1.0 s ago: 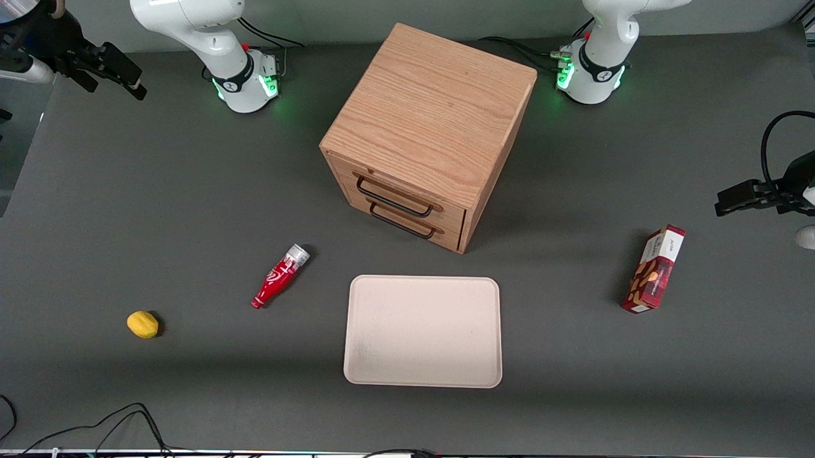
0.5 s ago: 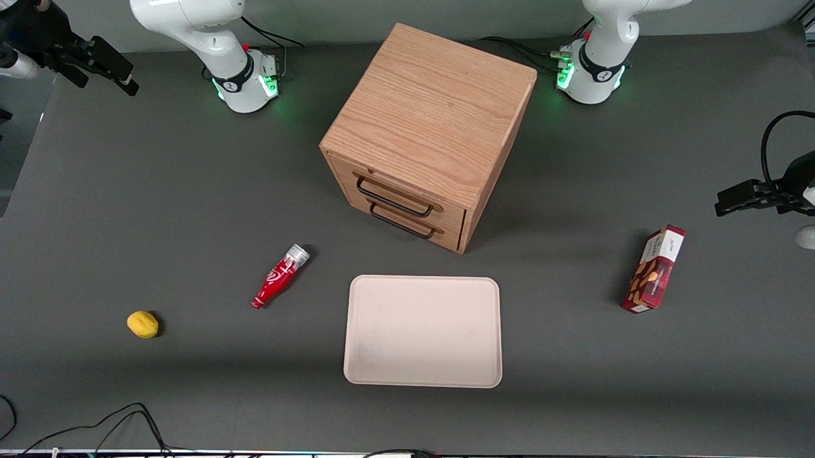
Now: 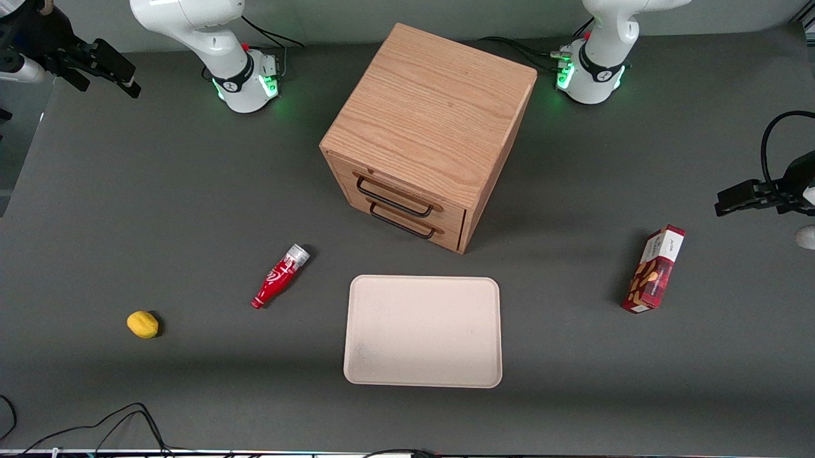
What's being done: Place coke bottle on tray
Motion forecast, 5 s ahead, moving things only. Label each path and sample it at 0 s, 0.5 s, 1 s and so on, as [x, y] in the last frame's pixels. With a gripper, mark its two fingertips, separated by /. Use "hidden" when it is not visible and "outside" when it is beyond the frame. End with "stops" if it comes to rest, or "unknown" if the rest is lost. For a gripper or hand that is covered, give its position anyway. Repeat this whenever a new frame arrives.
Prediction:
red coke bottle: [280, 275] [280, 275] [280, 275] [280, 275] [280, 274] [275, 273] [263, 276] [331, 302] [359, 321] [367, 324] [376, 324]
gripper: [90, 89]/[136, 95] [129, 144]/[172, 154] [228, 224]/[258, 248] [267, 252]/[289, 274] [275, 263]/[295, 283] [279, 267]/[291, 278] [268, 269]/[279, 274] [335, 296]/[348, 297] [364, 318]/[374, 319] [359, 319]/[382, 320] [353, 320]/[386, 321]

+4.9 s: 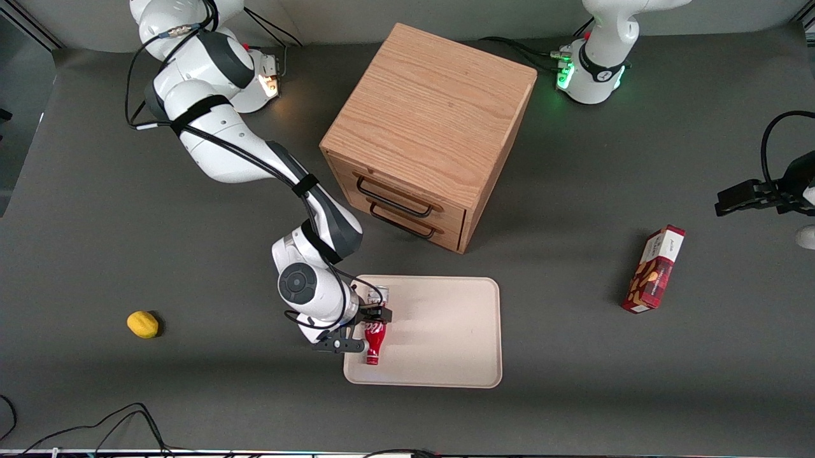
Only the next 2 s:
gripper: [353, 320]/[386, 320] [349, 323]/[383, 323] [239, 259]/[288, 263] [85, 141]/[138, 151] [88, 110]/[131, 116]

